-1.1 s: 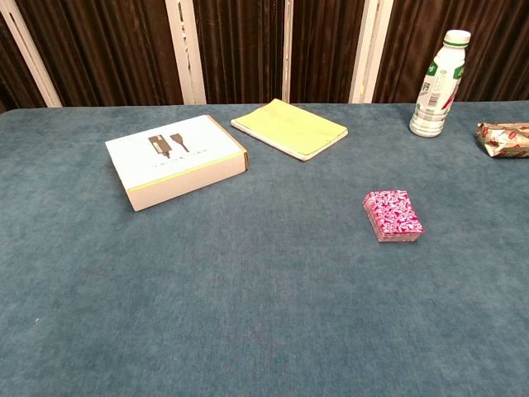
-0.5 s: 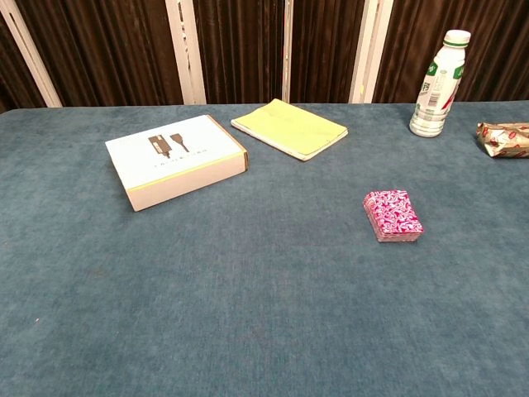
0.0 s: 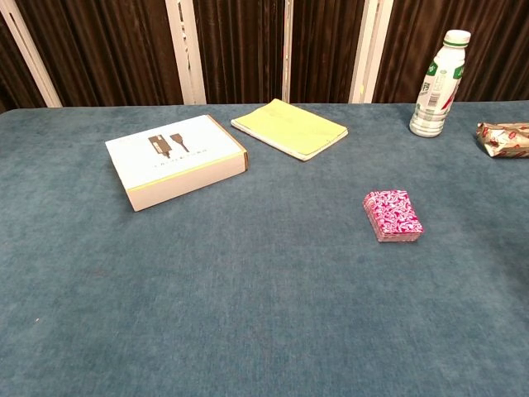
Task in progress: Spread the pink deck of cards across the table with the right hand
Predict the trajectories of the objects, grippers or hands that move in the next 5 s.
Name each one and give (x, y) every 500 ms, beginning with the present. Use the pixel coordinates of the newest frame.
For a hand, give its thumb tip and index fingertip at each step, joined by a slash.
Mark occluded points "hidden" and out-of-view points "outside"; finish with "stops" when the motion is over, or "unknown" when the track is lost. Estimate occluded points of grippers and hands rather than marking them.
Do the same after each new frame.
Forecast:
pink deck of cards: (393, 215) (393, 215) (393, 215) (393, 215) (393, 216) (394, 215) (405, 202) (451, 200) (469, 210) (465, 213) (465, 213)
right robot hand: outside (473, 229)/(431, 146) (416, 235)/(384, 169) (408, 239)/(382, 185) (400, 238)/(380, 190) (395, 240)/(379, 193) (407, 229)/(393, 181) (455, 226)/(439, 179) (472, 233)/(451, 184) (451, 234)/(424, 178) (420, 244)/(390, 183)

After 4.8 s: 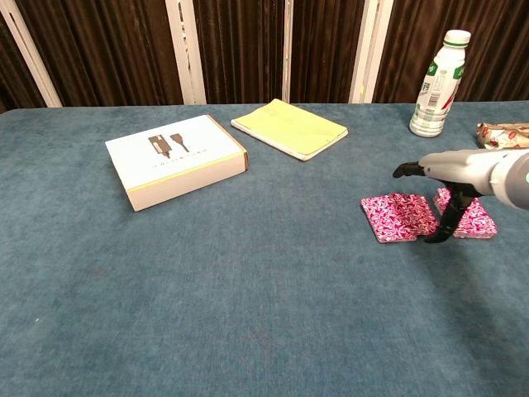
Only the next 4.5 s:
thin stack of pink cards: (389, 218) (389, 218) (390, 219) (391, 220) (390, 220) (383, 220) (355, 229) (315, 243) (307, 245) (307, 245)
right robot hand: (426, 240)/(394, 175) (411, 249)/(385, 194) (398, 247)/(376, 195) (395, 248)/(376, 200) (391, 247)/(373, 200) (383, 248)/(366, 201) (354, 259)/(337, 209) (320, 277)/(299, 214) (357, 265)/(323, 186) (414, 238)/(369, 156)

